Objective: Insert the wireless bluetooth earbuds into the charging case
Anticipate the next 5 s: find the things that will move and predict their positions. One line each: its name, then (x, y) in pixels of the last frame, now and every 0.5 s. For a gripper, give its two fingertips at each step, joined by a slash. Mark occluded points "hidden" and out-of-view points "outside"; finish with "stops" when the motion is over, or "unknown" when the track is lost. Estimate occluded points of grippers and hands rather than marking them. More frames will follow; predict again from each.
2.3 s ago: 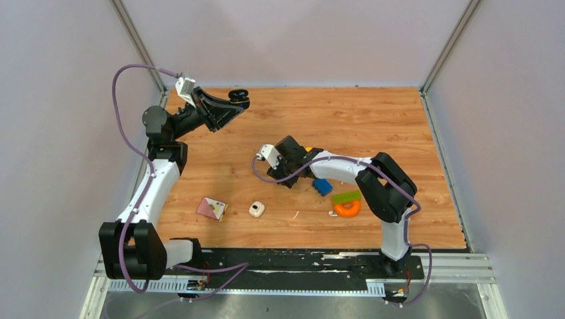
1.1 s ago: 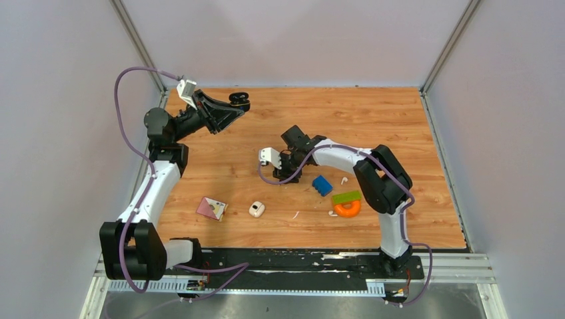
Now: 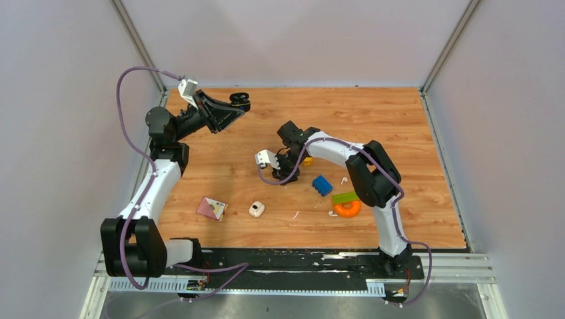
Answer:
black charging case: (240, 101) (240, 101) (241, 104) (243, 108) (243, 111) stops
robot's left gripper: (241, 107)/(243, 110) (241, 107)/(243, 110) (242, 109)/(244, 111) (246, 115)/(248, 117) (245, 117)/(247, 119) stops
robot's right gripper: (282, 185)/(281, 178) (282, 184)/(281, 180) (283, 173)/(282, 170) (282, 173)/(282, 167) (284, 182)/(290, 175) (289, 181)/(296, 176) (291, 183)/(295, 179) (294, 184)/(298, 181) (294, 184)/(298, 181) stops

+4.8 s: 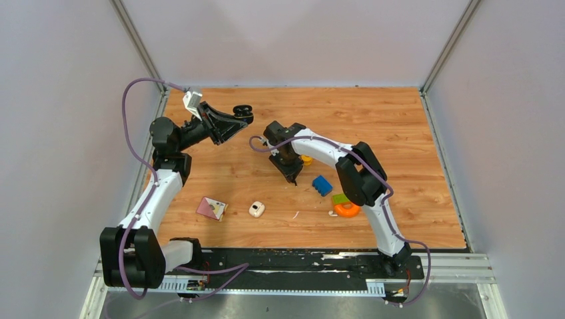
black charging case: (243, 114) (243, 114) (243, 114) (246, 112) (250, 109) (251, 103) (251, 103) (250, 102) stops
black earbud: (294, 182) (294, 182) (294, 182) (285, 161) (272, 132) hidden hidden hidden hidden hidden (237, 100)
robot's left gripper: (245, 119)/(246, 122) (245, 119)/(246, 122) (245, 119)/(246, 122) (246, 119)/(247, 121) (251, 115)/(252, 118) (253, 109)/(254, 112) (253, 109)/(254, 113) (252, 109)/(253, 112) stops
robot's right gripper: (290, 181)/(294, 178) (292, 182)/(296, 179) (293, 181)/(295, 179) (289, 170)/(292, 167) (274, 135)/(276, 131) (248, 97)/(251, 93) (245, 95)/(248, 92) stops

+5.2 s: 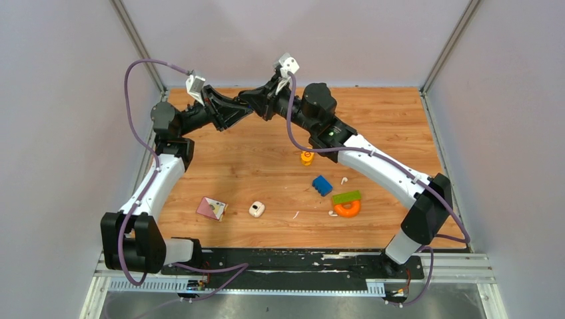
black charging case: (246, 100) (245, 98) (237, 95) (226, 93) (226, 96) (226, 98) (226, 99) (226, 99) (225, 98) (232, 104) (242, 113)
black earbud: (237, 100) (256, 152) (274, 166) (274, 165) (273, 165) (272, 165) (271, 166) (270, 168) (271, 169) (273, 166) (274, 163)
robot's left gripper: (250, 105)/(251, 108) (249, 104)/(250, 107) (237, 102)/(239, 104) (227, 99)/(229, 102) (227, 102)/(230, 104) (228, 104)/(230, 107) (228, 105)/(230, 107) (227, 105)/(230, 107) (227, 105)/(230, 107) (229, 110)/(232, 112) (244, 119)/(246, 121)
robot's right gripper: (242, 94)/(243, 93) (240, 89)/(241, 88) (285, 101)/(291, 95) (281, 159)/(284, 155) (272, 160)/(276, 158) (273, 164)/(277, 162) (273, 165)/(277, 164) (271, 167)/(274, 165) (273, 169)/(275, 167) (278, 146)/(279, 143) (271, 118)/(272, 116)

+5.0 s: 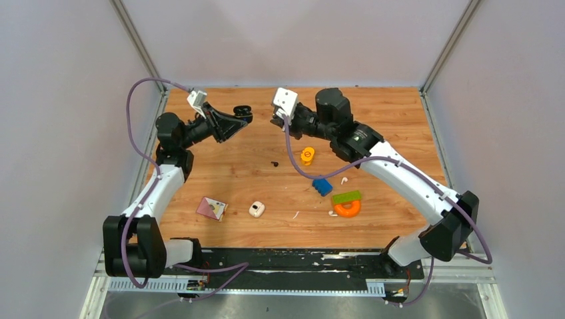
black charging case: (243, 114) (228, 106) (226, 107) (225, 107) (225, 108) (225, 108) (226, 110) (230, 114) stops
black earbud: (275, 163) (275, 163) (275, 163) (275, 163) (275, 163) (275, 163) (278, 167) (284, 172) (288, 176) stops
robot's left gripper: (244, 119)/(246, 121) (230, 112)/(233, 114) (226, 113)/(230, 115) (226, 113)/(229, 115) (226, 113)/(229, 115) (226, 114)/(229, 116) (226, 115)/(229, 117) (230, 120)/(233, 122) (234, 124)/(237, 126) stops
robot's right gripper: (272, 120)/(273, 117) (273, 157)/(277, 153) (273, 161)/(278, 159) (274, 163)/(280, 161) (274, 163)/(279, 162) (274, 164)/(278, 162) (274, 166)/(278, 164) (281, 147)/(282, 146) (280, 171)/(285, 165) (280, 173)/(288, 169) (285, 177)/(291, 174)

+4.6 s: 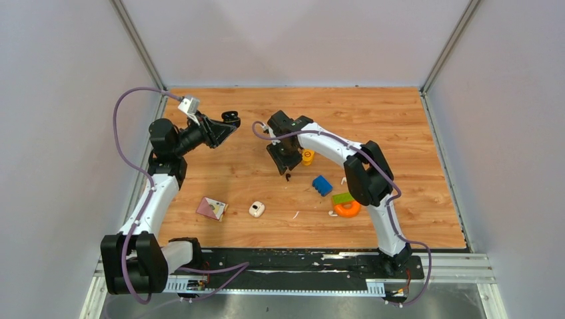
black charging case: (230, 118) (230, 118) (230, 118) (243, 116) (263, 102) (266, 97) (264, 95) (262, 95) (260, 94) (258, 95) (260, 100)
robot's left gripper: (232, 125)/(235, 126) (232, 125)/(235, 126) (232, 124)/(235, 126) (241, 123)/(244, 124) (266, 108)/(268, 110) (267, 101)/(269, 104) (266, 102)/(268, 105) (266, 103)/(268, 106) stops
robot's right gripper: (282, 173)/(289, 169) (286, 178)/(291, 175) (287, 177)/(291, 175) (285, 146)/(288, 144) (266, 105)/(270, 101) (263, 89)/(267, 86) (259, 89)/(264, 86) (257, 90)/(262, 87) (256, 91)/(260, 88) (254, 92)/(258, 89) (258, 96)/(265, 91)

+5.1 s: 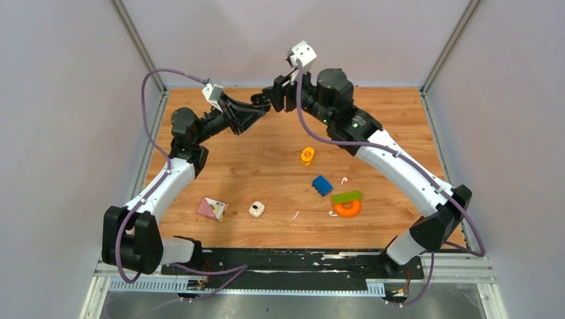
black charging case: (260, 101) (265, 118) (269, 128) (272, 131) (268, 164) stops
white charging case: (257, 209) (257, 209) (257, 209) (257, 209) (257, 209) (257, 209) (257, 209) (258, 209) (267, 207) stops
robot's left gripper: (262, 108)/(264, 111) (266, 128)/(267, 132) (269, 134)/(270, 138) (271, 134)/(273, 136) (267, 170)/(270, 169) (250, 171)/(260, 170) (234, 178)/(243, 184) (246, 199)/(248, 207) (273, 190)/(274, 200) (232, 150)/(242, 156) (209, 149)/(230, 150)
robot's right gripper: (265, 89)/(277, 80) (279, 112)/(285, 92) (274, 149)/(272, 129) (301, 140)/(311, 120) (330, 157)/(341, 141) (313, 163)/(319, 145) (284, 173)/(286, 158) (311, 144)/(322, 129) (319, 149)/(332, 136) (297, 173)/(306, 161) (270, 203)/(280, 191)

